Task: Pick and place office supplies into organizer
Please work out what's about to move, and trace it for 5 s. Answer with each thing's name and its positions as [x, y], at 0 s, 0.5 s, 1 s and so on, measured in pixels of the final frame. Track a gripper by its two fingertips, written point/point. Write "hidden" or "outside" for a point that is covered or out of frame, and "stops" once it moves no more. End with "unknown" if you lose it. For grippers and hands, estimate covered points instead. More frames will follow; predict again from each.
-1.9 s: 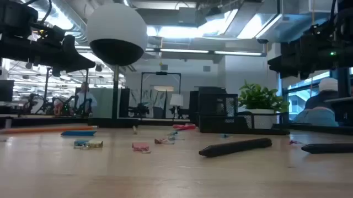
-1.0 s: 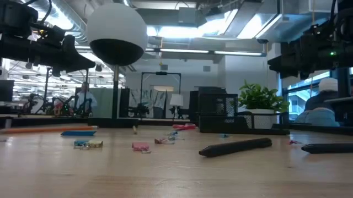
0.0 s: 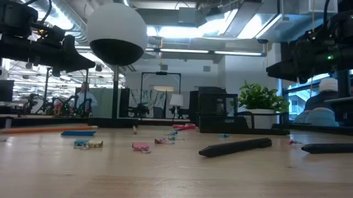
robot's right gripper: [267, 70]/[268, 75] [266, 65]/[268, 71] [267, 50]/[268, 59] [272, 25]/[269, 44] [259, 3]/[257, 20] outside/[224, 1] [284, 29]/[269, 45] [339, 95]/[305, 97] outside/[316, 113] outside/[344, 134] outside

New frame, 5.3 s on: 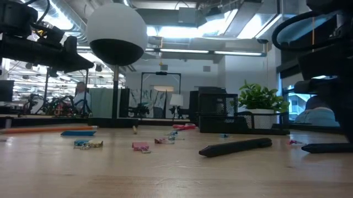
black pen: [334, 148] [329, 147] [327, 142] [290, 94] [253, 46] [230, 25] [227, 45] [224, 64] [222, 82] [223, 93] [222, 99]
robot's right gripper: outside outside outside outside [292, 69]/[289, 69] [232, 16]/[231, 15] [234, 39]/[232, 37] [235, 65]/[233, 63] [231, 75]/[229, 74] [232, 87]/[229, 86] [230, 90]/[227, 89]

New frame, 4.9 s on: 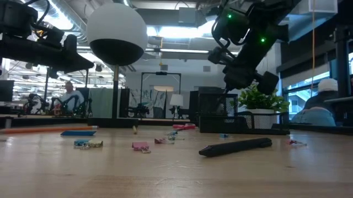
black pen: [222, 98] [222, 103] stops
robot's right gripper: [230, 90]/[227, 89] [231, 92]/[225, 88] [224, 80]/[217, 75] [200, 40]/[197, 33] [213, 17]/[204, 22] [233, 65]/[221, 67] [235, 62]/[219, 66] [248, 55]/[221, 62] [252, 53]/[220, 63] [259, 91]/[222, 92] [278, 147]/[233, 137]

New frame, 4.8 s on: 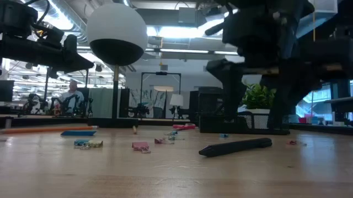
black pen: [222, 106] [222, 106] [222, 106] [222, 106] [222, 106] [222, 106] [222, 106] [222, 106] [213, 107] stops
black pen: [236, 147] [236, 147] [235, 147] [230, 142] [210, 110] [207, 67] [218, 75] [225, 87] [215, 94] [212, 101] [212, 105]
black mesh desk organizer: [239, 116] [239, 116] [239, 116] [239, 116] [239, 116] [239, 116] [239, 116] [239, 116] [231, 116] stops
robot's right gripper: [268, 128]/[227, 121] [276, 155]/[240, 146] [272, 155]/[258, 152] [267, 150]/[259, 149] [235, 107]/[230, 107] [225, 57]/[222, 56] [237, 67]/[234, 66] [241, 78]/[239, 77] [224, 87]/[221, 86] [223, 93]/[221, 92] [224, 93]/[220, 91]

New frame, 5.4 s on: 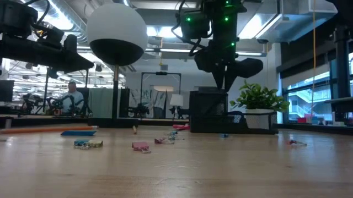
robot's right gripper: [227, 92]/[221, 90] [215, 67]/[211, 65] [165, 14]/[163, 19] [154, 53]/[151, 56] [202, 114]/[196, 113] [227, 134]/[220, 132] [223, 133]/[216, 132] [228, 139]/[220, 137] [233, 143]/[224, 141] [238, 144]/[229, 142] [238, 144]/[229, 142]

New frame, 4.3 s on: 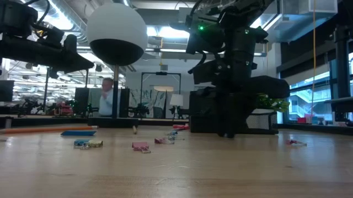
blue binder clip: [226, 135] [227, 135] [228, 135] [229, 135] [231, 135] [239, 136] [242, 136] [242, 136] [242, 136] [242, 136] hidden
robot's right gripper: [235, 143]/[227, 142] [239, 144]/[230, 142] [239, 144]/[229, 142] [239, 144]/[230, 142] [240, 145]/[232, 143] [236, 144]/[235, 144] [236, 144]/[232, 143] [237, 145]/[228, 141] [233, 144]/[235, 142] [237, 145]/[242, 143] [246, 146]/[250, 144]

